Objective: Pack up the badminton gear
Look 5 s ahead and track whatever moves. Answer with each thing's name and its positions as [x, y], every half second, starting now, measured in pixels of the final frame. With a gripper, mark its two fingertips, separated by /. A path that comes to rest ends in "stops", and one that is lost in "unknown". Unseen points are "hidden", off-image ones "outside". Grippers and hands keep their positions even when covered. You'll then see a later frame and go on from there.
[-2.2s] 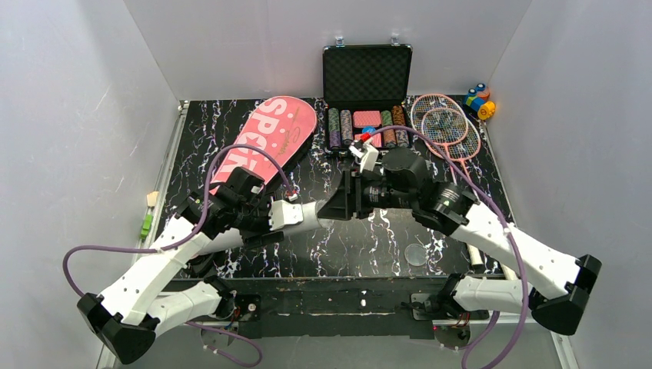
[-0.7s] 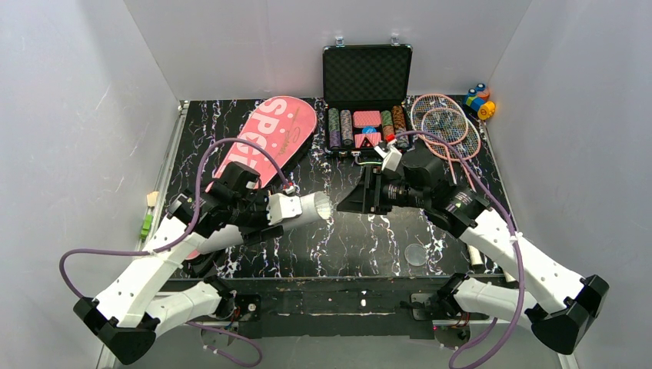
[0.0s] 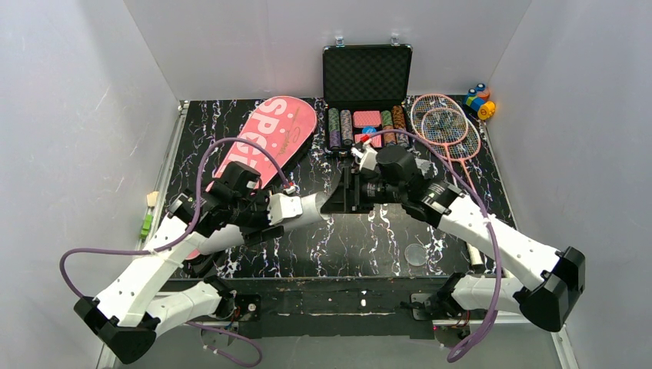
white shuttlecock: [419, 165] hidden hidden [419, 165] [419, 165] [417, 166] [401, 179] [364, 206] [349, 211] [336, 211] [331, 208]
robot's right gripper: [321, 209]/[334, 210] [322, 198]/[340, 201] [407, 149]/[421, 164] [422, 159]/[432, 175] [423, 157]/[430, 170] [423, 158]/[423, 158] [393, 163]/[393, 163] [368, 200]/[368, 200] [354, 202]/[354, 202] [335, 203]/[335, 203] [326, 203]/[338, 206]

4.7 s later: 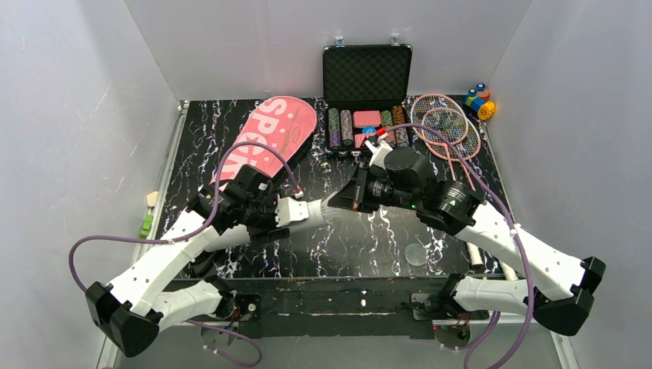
robot's right gripper: [330, 202]/[330, 202] [333, 202]/[345, 204] [339, 199]/[357, 203] [332, 203]/[349, 207] [330, 205]/[346, 208] [315, 208]/[333, 211] [360, 183]/[380, 190] [396, 234]/[415, 244] [401, 239]/[416, 246] [401, 247]/[416, 254] [405, 250]/[407, 251]

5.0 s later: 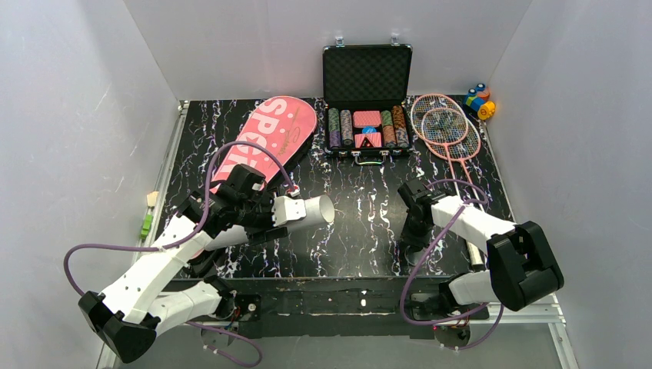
clear round tube lid: [416, 254] [407, 235] [360, 208] [333, 209] [328, 209] stops
robot's right gripper: [404, 250]/[408, 252] [397, 231]/[397, 231] [356, 205]/[356, 205] [332, 208]/[332, 208] [325, 210]/[325, 210] [324, 213]/[324, 213] [321, 217]/[325, 215] [333, 205]/[337, 202] [328, 202]/[331, 201] [323, 204]/[325, 204] [319, 206]/[320, 206]

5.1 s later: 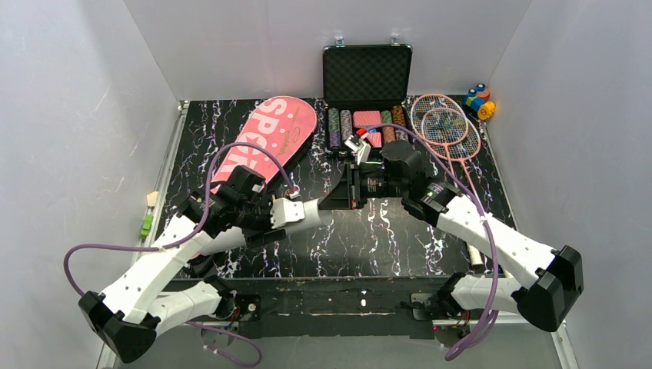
white shuttlecock tube: [261, 229] [262, 227] [263, 221] [251, 198] [220, 174] [197, 172] [196, 177] [201, 180] hidden [191, 178] [195, 180]
clear round tube lid: [323, 212] [324, 209] [325, 200] [306, 166] [260, 130] [231, 124] [226, 131] [229, 134] hidden [220, 130] [225, 132]
robot's left gripper: [268, 219]/[271, 239] [272, 217]/[275, 237] [267, 216]/[271, 236] [249, 180]/[260, 195] [207, 158]/[220, 169] [195, 165]/[210, 173] [194, 171]/[214, 178] [195, 166]/[219, 177] [254, 184]/[272, 202] [262, 185]/[277, 200] [267, 192]/[271, 196]
robot's right gripper: [319, 206]/[320, 206] [327, 210]/[328, 210] [324, 208]/[325, 208] [356, 185]/[368, 187] [366, 200]/[381, 203] [368, 200]/[382, 204] [367, 200]/[382, 204] [365, 199]/[381, 204] [369, 196]/[385, 201] [373, 194]/[389, 200] [374, 196]/[388, 202]

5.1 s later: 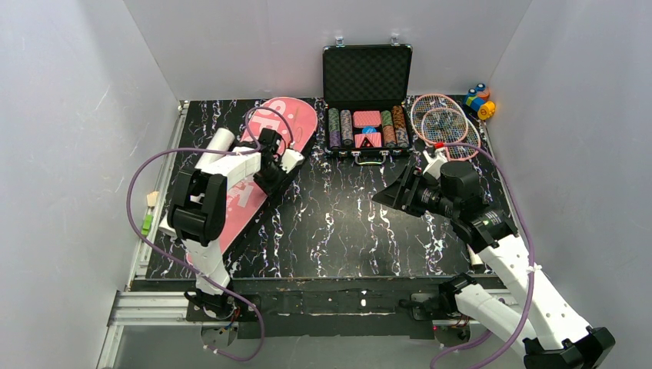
pink racket bag: [258, 173] [267, 172] [277, 172] [294, 185] [309, 192] [309, 192] [309, 194] [308, 196] [311, 197] [313, 199] [316, 200]
robot's left gripper: [268, 192]/[271, 195] [271, 188]/[271, 188] [274, 155]/[274, 155] [311, 182]/[311, 182] [318, 188]/[318, 188] [318, 188]/[318, 188] [317, 189]/[317, 189] [319, 192]/[320, 193] [309, 194]/[318, 204] [305, 201]/[307, 204] [303, 196]/[314, 206]
robot's right gripper: [374, 196]/[388, 202] [373, 195]/[387, 201] [369, 193]/[382, 199] [345, 188]/[360, 195] [332, 182]/[343, 190] [325, 178]/[334, 185] [323, 181]/[327, 184] [320, 183]/[320, 183] stops

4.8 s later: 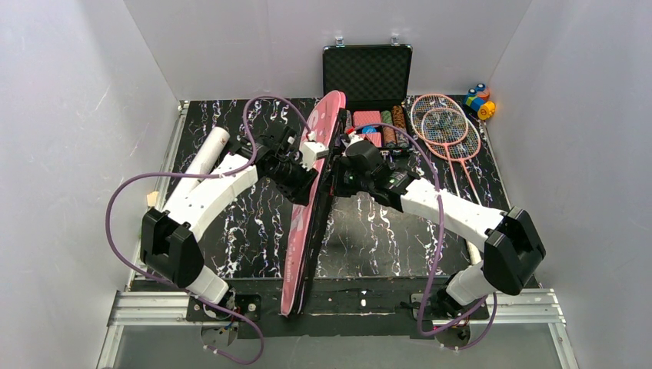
robot's left gripper: [302, 199]/[307, 204] [306, 198]/[313, 206] [299, 206]/[302, 208] [288, 189]/[306, 200] [301, 184]/[301, 184] [288, 172]/[288, 172] [297, 178]/[297, 178] [314, 187]/[314, 187] [310, 187]/[310, 187] stops
robot's right gripper: [320, 189]/[320, 189] [316, 181]/[316, 181] [317, 185]/[317, 185] [317, 186]/[317, 186] [319, 185]/[319, 185] [348, 190]/[348, 190] [367, 167]/[386, 176] [443, 160]/[461, 172] [451, 169]/[468, 179] [450, 173]/[463, 181] [444, 175]/[446, 176]

